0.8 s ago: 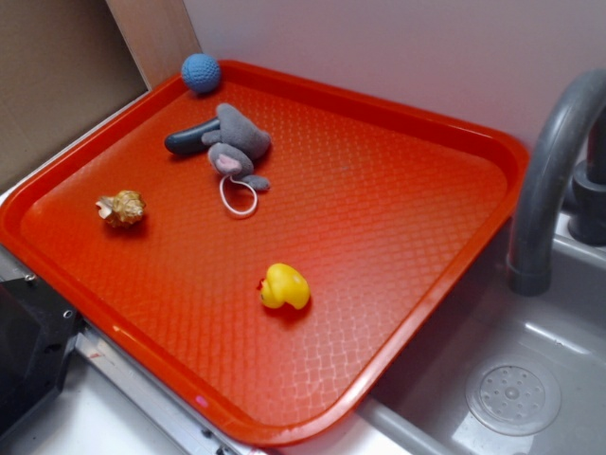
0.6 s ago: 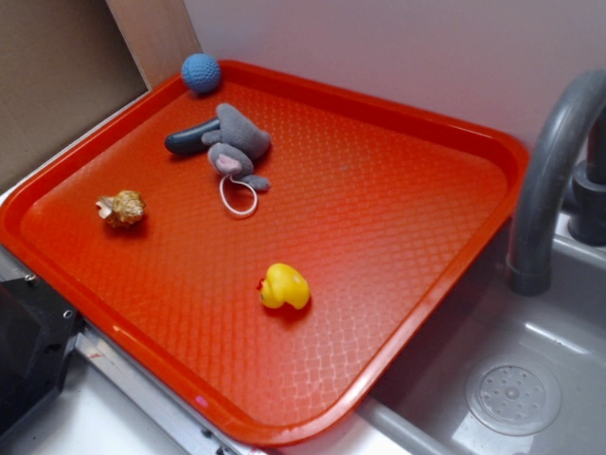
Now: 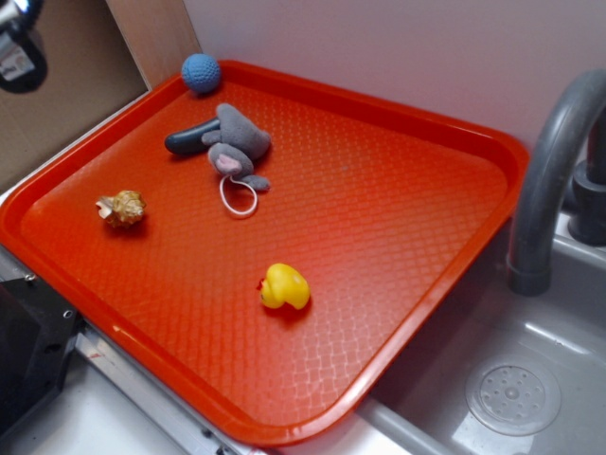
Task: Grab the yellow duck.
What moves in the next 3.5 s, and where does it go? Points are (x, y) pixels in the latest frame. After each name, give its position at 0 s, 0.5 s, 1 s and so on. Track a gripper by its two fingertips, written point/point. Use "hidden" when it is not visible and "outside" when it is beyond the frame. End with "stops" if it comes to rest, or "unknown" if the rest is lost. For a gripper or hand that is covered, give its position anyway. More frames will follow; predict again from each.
yellow rubber duck: (284, 287) (285, 287) (287, 284) (289, 281) (292, 279) (255, 281) hidden (9, 6)
robot's right gripper: (38, 8)/(50, 54) (216, 123)/(179, 189) (283, 217)/(233, 278) (318, 269)/(273, 326) (335, 277)/(299, 324) (303, 282)/(273, 321) (224, 148)/(206, 187) (73, 6)/(81, 30)

